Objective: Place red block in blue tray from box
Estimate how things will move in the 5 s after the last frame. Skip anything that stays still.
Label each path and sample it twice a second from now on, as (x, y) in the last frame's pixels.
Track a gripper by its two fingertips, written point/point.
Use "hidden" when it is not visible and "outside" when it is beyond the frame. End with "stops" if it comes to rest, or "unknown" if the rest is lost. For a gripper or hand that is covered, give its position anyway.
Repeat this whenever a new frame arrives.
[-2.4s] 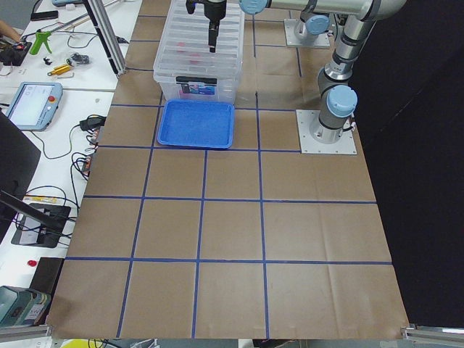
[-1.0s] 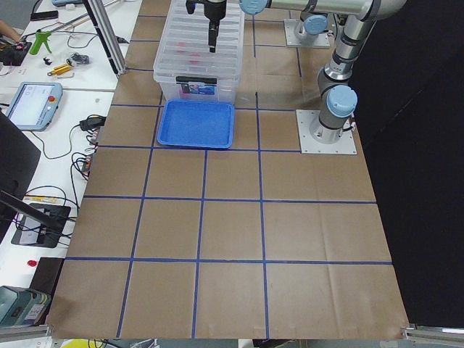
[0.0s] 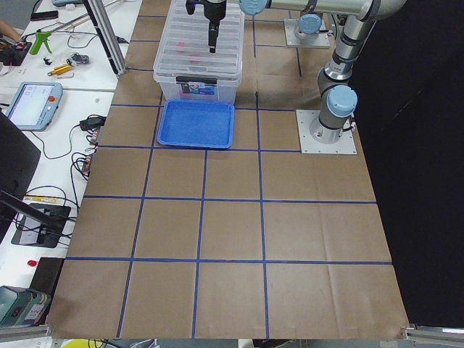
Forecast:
translucent ribbed box lid: (202, 33) (202, 33) (202, 33) (203, 27) (204, 20) (204, 17) (205, 13) stops
robot's left gripper: (213, 53)/(215, 38) (214, 55)/(216, 40) (214, 55)/(216, 41) (213, 55)/(216, 40) (213, 54)/(216, 39) (214, 53)/(218, 39) (214, 57)/(224, 44) (212, 58)/(227, 48) (210, 57)/(230, 52) (208, 58)/(228, 56) (200, 61)/(219, 60)
robot's right gripper: outside (221, 2)/outside (222, 1)/outside outside outside outside outside outside outside outside outside

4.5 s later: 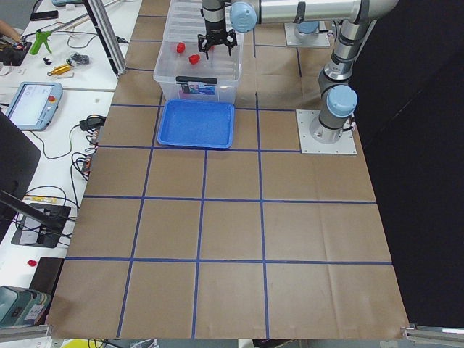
red block: hidden hidden hidden hidden hidden (203, 74) (201, 75) (197, 76) (197, 93) (200, 114) (202, 120)
robot's left gripper: (207, 58)/(227, 56) (199, 61)/(218, 61) (197, 74)/(214, 73) (198, 84)/(215, 83) (203, 90)/(218, 88) (204, 84)/(210, 84) (200, 66)/(207, 66) (196, 69)/(203, 68) (193, 96)/(201, 96) (199, 115)/(206, 116) (201, 122)/(208, 123)

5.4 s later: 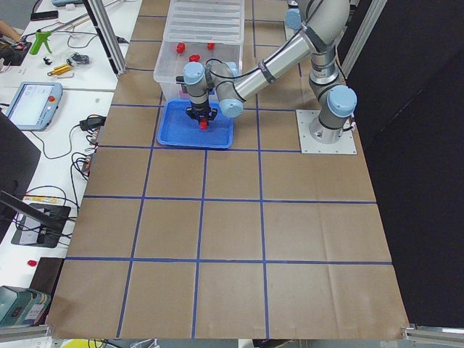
translucent ribbed box lid: (205, 10) (205, 13) (204, 15) (204, 18) (203, 23) (202, 27) (202, 31) stops
robot's left gripper: (201, 123)/(208, 123) (193, 116)/(211, 118) (194, 92)/(214, 91) (200, 59)/(221, 54) (205, 53)/(222, 44) (209, 55)/(218, 41) (216, 51)/(217, 35) stops

